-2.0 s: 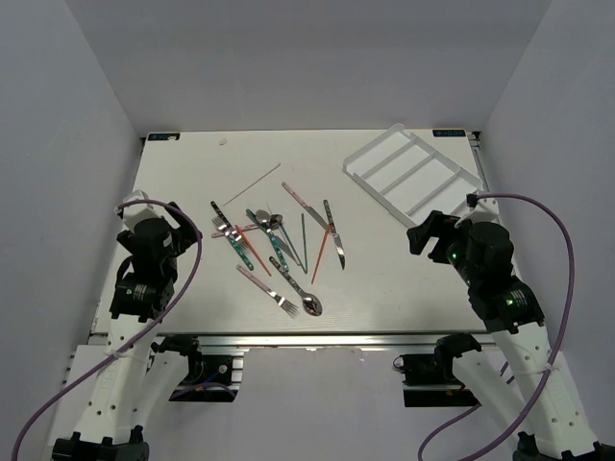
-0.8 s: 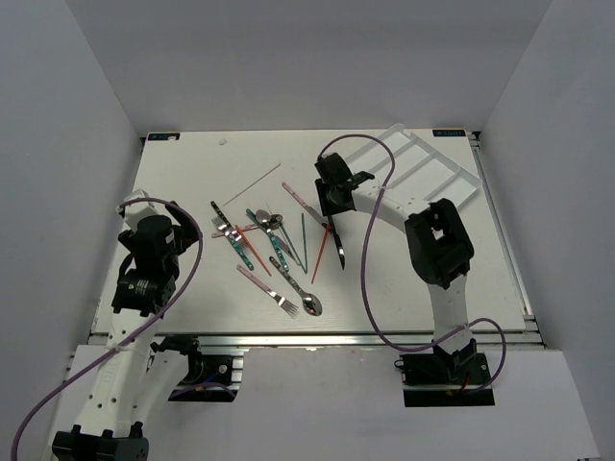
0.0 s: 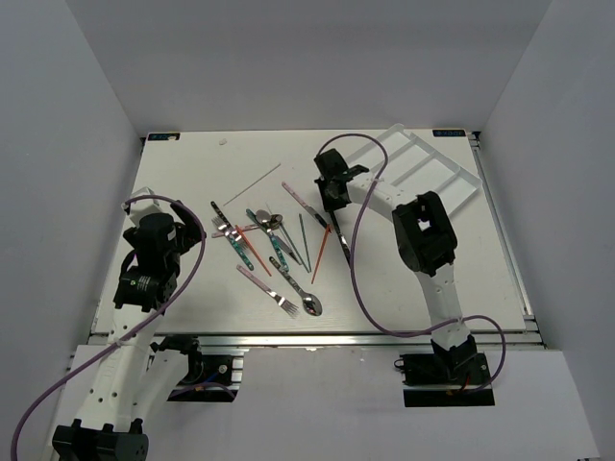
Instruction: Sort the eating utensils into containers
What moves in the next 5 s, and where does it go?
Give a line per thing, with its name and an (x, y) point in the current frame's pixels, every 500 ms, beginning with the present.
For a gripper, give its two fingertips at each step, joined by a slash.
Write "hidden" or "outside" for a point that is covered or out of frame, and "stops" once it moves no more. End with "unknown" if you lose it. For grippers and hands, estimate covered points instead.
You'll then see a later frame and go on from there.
knife with black patterned handle: (339, 234) (415, 205) (447, 193) (441, 197) (436, 200) stops
knife with pink handle: (307, 206) (307, 206) (307, 206) (307, 206) (307, 206) (307, 206) (307, 207) (309, 207) (339, 183) (413, 178) (438, 194)
robot's right gripper: (331, 209)/(331, 209) (455, 153)/(455, 153) (470, 174)/(470, 174) (456, 166)/(471, 179) (302, 161)/(325, 153) (296, 188)/(309, 180) (292, 193)/(301, 187) (298, 194)/(298, 194) (331, 169)/(331, 169) (431, 144)/(431, 144) (449, 174)/(449, 174)

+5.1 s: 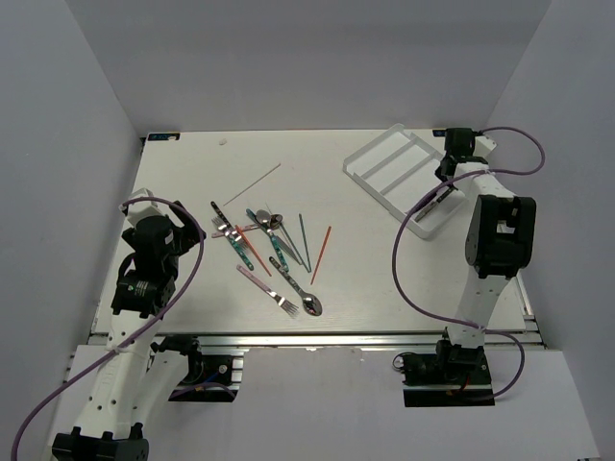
knife with pink handle: (438, 200) (447, 207) stops
orange chopstick: (321, 254) (321, 254) (321, 254) (321, 254) (321, 254) (321, 254) (322, 255) (323, 257) (326, 254) (342, 234) (389, 191)
robot's right gripper: (450, 179)/(450, 179) (454, 184)/(457, 187) (431, 173)/(450, 186) (311, 199)/(331, 196) (281, 238)/(290, 234) (293, 233)/(298, 231) (322, 236)/(329, 235) (327, 239)/(334, 239) (331, 234)/(331, 234) (335, 225)/(335, 225) (407, 163)/(407, 163)

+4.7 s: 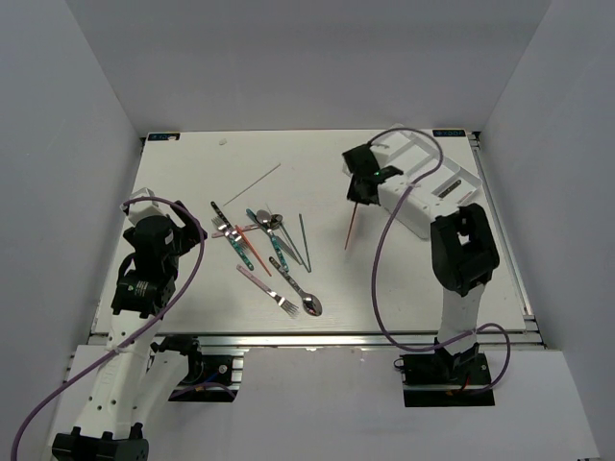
orange chopstick: (353, 220) (419, 168) (418, 180) (417, 188) stops
teal chopstick: (305, 243) (305, 243) (305, 243) (305, 243) (305, 243) (308, 244) (319, 247) (364, 204) (411, 179) (408, 183) (408, 183)
robot's right gripper: (359, 198)/(359, 198) (433, 152)/(433, 152) (423, 155)/(436, 166) (339, 162)/(356, 164) (301, 211)/(313, 209) (301, 225)/(309, 224) (309, 226)/(309, 226) (371, 179)/(371, 179) (426, 164)/(426, 164) (415, 166)/(426, 176) (305, 206)/(315, 205)

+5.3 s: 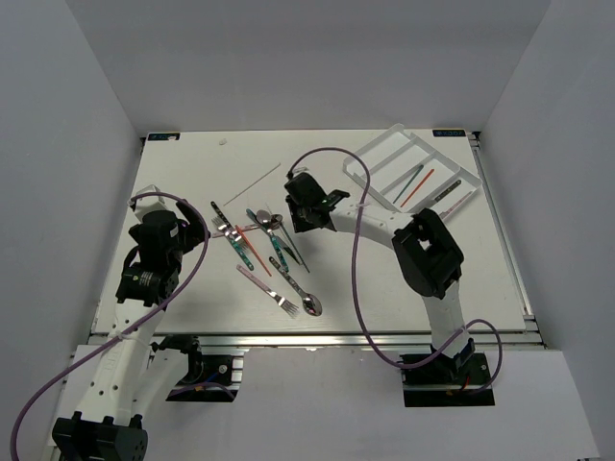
teal chopstick: (293, 246) (293, 246) (297, 245) (322, 236) (383, 195) (410, 178) (410, 184) stops
white chopstick: (283, 233) (283, 233) (283, 234) (283, 234) (283, 234) (283, 234) (283, 234) (283, 234) (283, 234) (286, 233) (314, 229)
robot's right gripper: (297, 226)/(303, 225) (287, 234)/(292, 233) (288, 235)/(291, 233) (312, 233)/(312, 233) (388, 168)/(388, 168) (430, 167)/(430, 167) (406, 151)/(420, 161) (294, 220)/(302, 218) (279, 233)/(286, 230) (281, 234)/(284, 232) (315, 224)/(315, 224)

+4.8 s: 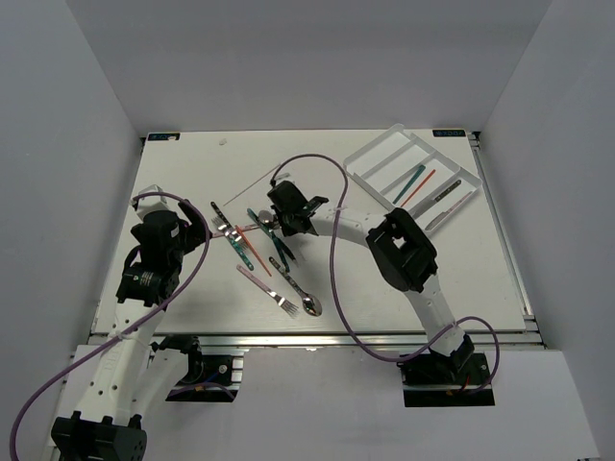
white chopstick: (291, 232) (341, 226) (397, 191) (414, 188) stops
orange chopstick: (253, 250) (253, 250) (253, 250) (253, 250) (253, 250) (253, 250) (253, 250) (257, 247) (268, 218) (408, 162) (406, 177)
robot's right gripper: (291, 228)/(291, 228) (338, 213)/(338, 213) (419, 174)/(419, 174) (418, 167)/(422, 172) (339, 172)/(354, 176) (260, 240)/(266, 236) (252, 253)/(258, 248) (255, 249)/(255, 249) (271, 220)/(271, 220) (417, 162)/(417, 162) (422, 169)/(423, 171)

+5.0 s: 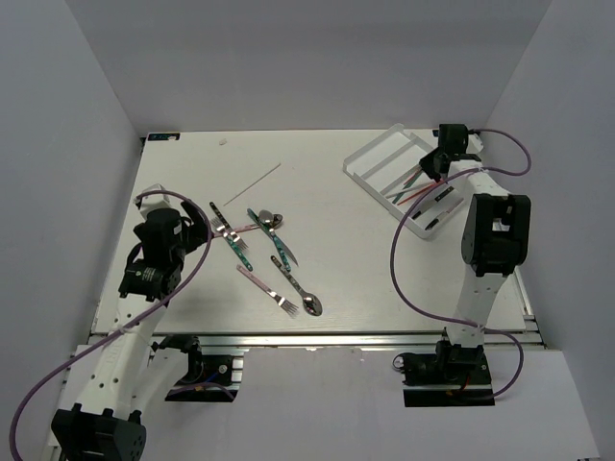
white chopstick: (253, 184) (253, 184) (253, 184) (253, 185) (254, 186) (252, 183) (247, 181) (244, 180) (240, 183) (240, 182) hidden
robot's left gripper: (173, 238)/(204, 223) (180, 232)/(210, 219) (228, 166)/(255, 166) (266, 177)/(287, 186) (262, 172)/(285, 182) (255, 157)/(277, 165) (260, 165)/(267, 166) (267, 168)/(267, 168) (259, 164)/(259, 164) (246, 155)/(250, 155) (225, 154)/(244, 155)
robot's right gripper: (424, 167)/(424, 168) (414, 165)/(424, 180) (372, 205)/(386, 214) (370, 234)/(384, 239) (370, 240)/(383, 244) stops

